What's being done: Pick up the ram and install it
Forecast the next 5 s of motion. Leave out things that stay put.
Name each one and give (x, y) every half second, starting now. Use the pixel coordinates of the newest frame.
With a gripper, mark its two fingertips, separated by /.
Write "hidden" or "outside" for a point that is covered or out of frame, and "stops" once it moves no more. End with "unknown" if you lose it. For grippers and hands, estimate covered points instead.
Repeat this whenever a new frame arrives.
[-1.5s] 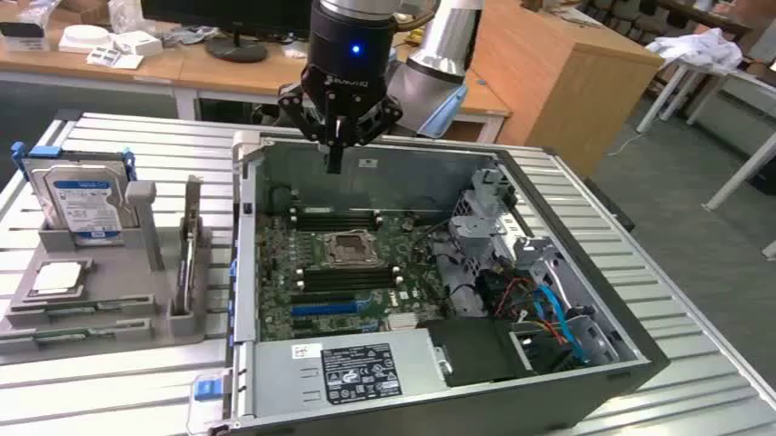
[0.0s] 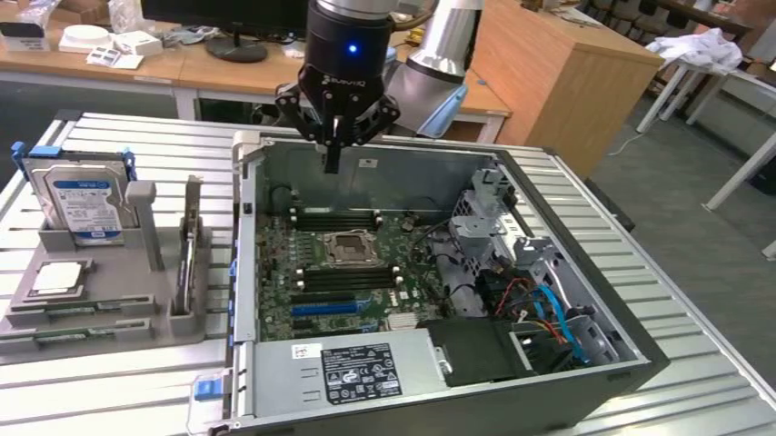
gripper: (329, 168)/(328, 168) (320, 167)/(319, 167) (306, 167)/(305, 167) (292, 166)/(292, 166) (280, 166)/(279, 166) (266, 165)/(266, 165) (251, 165)/(251, 165) (236, 164)/(235, 164) (221, 163)/(220, 163) (208, 163)/(207, 163) (193, 162)/(192, 162)

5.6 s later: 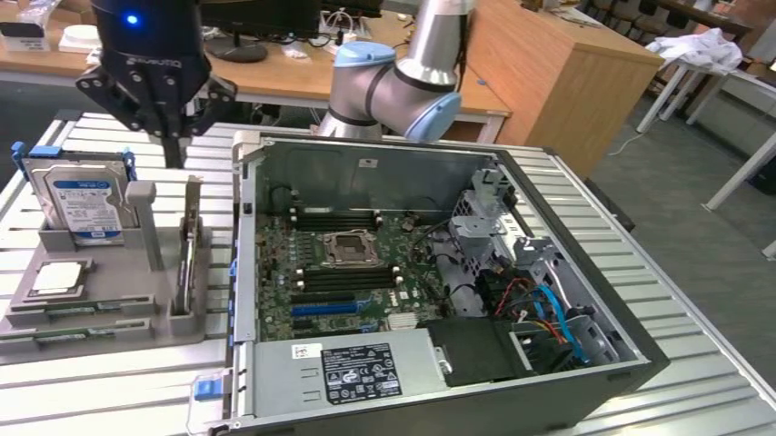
gripper: (175, 162)/(174, 162) (157, 161)/(156, 161) (138, 161)/(138, 161) (122, 160)/(121, 160) (105, 160)/(104, 160) (88, 160)/(88, 159) (76, 159)/(75, 159) (64, 159)/(63, 159) (60, 159)/(59, 159) stops

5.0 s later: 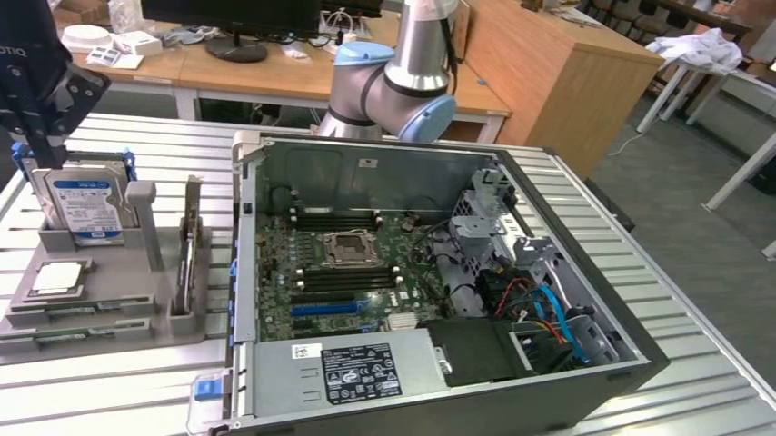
gripper: (58, 162)/(57, 162) (55, 167)/(55, 167) (53, 171)/(52, 171) (51, 174)/(50, 174) stops

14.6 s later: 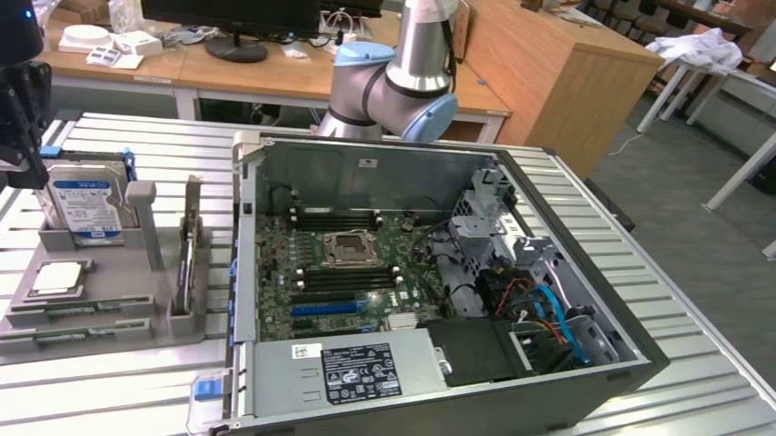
gripper: (35, 182)/(35, 183) (37, 182)/(36, 183) (39, 183)/(39, 183) (40, 183)/(39, 183) (41, 183)/(40, 183) (45, 183)/(44, 183) (52, 183)/(52, 183) (59, 183)/(59, 184) (60, 183)/(59, 184) (60, 184)/(60, 185) (62, 189)/(61, 190)

